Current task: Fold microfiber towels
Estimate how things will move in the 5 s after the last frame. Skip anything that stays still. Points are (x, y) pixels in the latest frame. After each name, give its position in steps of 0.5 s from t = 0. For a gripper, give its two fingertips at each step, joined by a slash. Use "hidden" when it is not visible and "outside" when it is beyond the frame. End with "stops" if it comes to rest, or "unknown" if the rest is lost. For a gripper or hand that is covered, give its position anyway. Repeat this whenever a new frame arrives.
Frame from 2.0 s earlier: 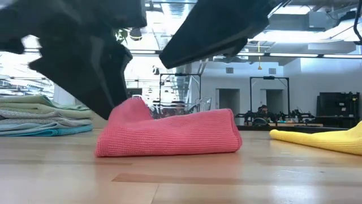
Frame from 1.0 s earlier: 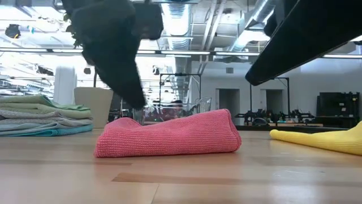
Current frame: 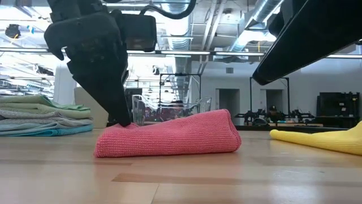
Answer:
pink microfiber towel: (169, 136) (169, 136) (146, 135) (130, 135) (122, 136) (114, 137) (113, 131) (111, 137) stops
robot's left gripper: (126, 125)/(126, 126) (122, 126)/(122, 127) (107, 108)/(107, 108) (88, 136)/(88, 136) (88, 141)/(88, 141) (75, 135)/(75, 136) (98, 76)/(98, 76) (92, 120)/(91, 122) (108, 57)/(108, 42) (101, 146)/(100, 146) (99, 151)/(99, 151)
robot's right gripper: (264, 72)/(258, 77) (264, 72)/(258, 77) (264, 72)/(258, 77) (224, 50)/(223, 58) (152, 84)/(156, 83) (150, 151)/(154, 147) (149, 151)/(153, 147) (148, 151)/(152, 148) (146, 151)/(150, 148) (146, 145)/(150, 143) (128, 112)/(133, 111)

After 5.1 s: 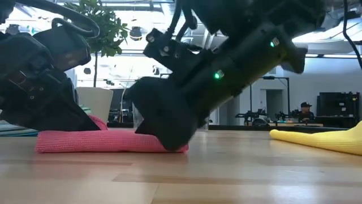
pink microfiber towel: (112, 139) (115, 139) (118, 139) (120, 139) (119, 139) (120, 139) (121, 139) stops
robot's left gripper: (99, 151)/(99, 151) (100, 77)/(100, 76) (96, 143)/(96, 144) (96, 146)/(96, 147) (98, 145)/(98, 145) (103, 141)/(103, 142) (109, 97)/(109, 97) (104, 114)/(104, 114) (97, 158)/(97, 158) (97, 117)/(97, 117) (106, 123)/(106, 123)
robot's right gripper: (134, 139)/(138, 137) (139, 152)/(144, 149) (141, 151)/(145, 148) (137, 110)/(142, 109) (174, 142)/(178, 139) (156, 96)/(161, 95) (165, 144)/(169, 141) (164, 145)/(169, 141) (157, 100)/(162, 98) (139, 151)/(145, 148) (140, 152)/(145, 149)

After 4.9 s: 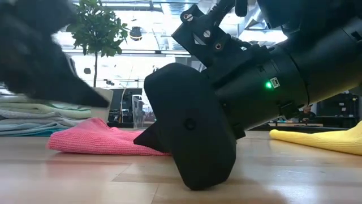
robot's left gripper: (108, 106)/(108, 106) (95, 138)/(95, 138) (84, 94)/(83, 94) (103, 99)/(92, 103) (91, 163)/(84, 172) (52, 130)/(30, 136) (80, 80)/(78, 80) (80, 136)/(80, 136) (64, 141)/(64, 141) (66, 119)/(47, 125) (76, 145)/(67, 152)

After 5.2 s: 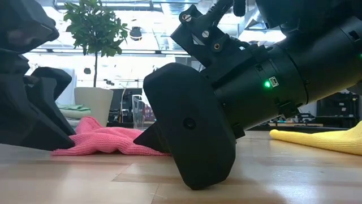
pink microfiber towel: (124, 141) (122, 141) (122, 141) (122, 141) (122, 141) (122, 141) (122, 141) (122, 141) (122, 141) (132, 135) (151, 123)
robot's left gripper: (71, 156)/(67, 160) (51, 130)/(44, 132) (64, 102)/(44, 107) (69, 168)/(53, 179) (58, 180)/(56, 181) (55, 180)/(55, 180) (55, 179)/(55, 179) (59, 176)/(59, 176) (61, 175)/(61, 175) (62, 174)/(62, 174) (84, 135)/(84, 135)
robot's right gripper: (143, 157)/(148, 153) (142, 157)/(147, 154) (142, 156)/(147, 153) (141, 158)/(147, 155) (143, 147)/(148, 144) (192, 118)/(189, 114) (197, 151)/(192, 139) (198, 148)/(193, 136) (182, 130)/(179, 120) (178, 174)/(178, 160) (188, 136)/(188, 135)

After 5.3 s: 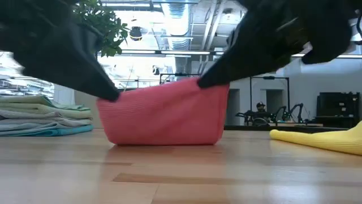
pink microfiber towel: (164, 115) (173, 115) (174, 118) (171, 121) (166, 123) (163, 124) stops
robot's left gripper: (116, 101)/(116, 101) (148, 95)/(148, 95) (152, 98)/(152, 98) (150, 109)/(150, 109) (149, 111)/(149, 111) (153, 110)/(153, 111) (154, 112)/(155, 115) (155, 114)/(155, 114) (156, 98)/(156, 100) (158, 108)/(158, 110) (151, 119)/(149, 122)
robot's right gripper: (199, 86)/(199, 86) (197, 98)/(197, 97) (197, 97)/(198, 97) (193, 107)/(193, 106) (193, 112)/(195, 111) (190, 107)/(194, 105) (189, 112)/(193, 111) (189, 108)/(189, 108) (190, 104)/(194, 104) (188, 105)/(194, 106) (187, 112)/(190, 112)

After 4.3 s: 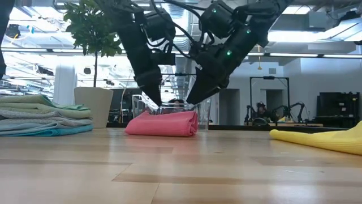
pink microfiber towel: (163, 124) (163, 125) (162, 125) (159, 122) (156, 118) (143, 125) (128, 134) (115, 141) (112, 140) (112, 143) (114, 142)
robot's left gripper: (158, 103)/(159, 106) (154, 118)/(153, 121) (150, 118)/(150, 119) (146, 101)/(146, 101) (115, 105)/(115, 105) (87, 103)/(87, 103) (67, 152)/(67, 152) (53, 111)/(53, 111) (49, 117)/(27, 126) (95, 45)/(91, 47) (121, 105)/(122, 111)
robot's right gripper: (188, 103)/(193, 104) (188, 113)/(192, 114) (187, 114)/(188, 114) (177, 85)/(177, 85) (165, 59)/(165, 60) (162, 65)/(159, 79) (130, 96)/(139, 98) (129, 149)/(138, 146) (127, 156)/(136, 152) (127, 92)/(135, 93) (134, 126)/(143, 125)

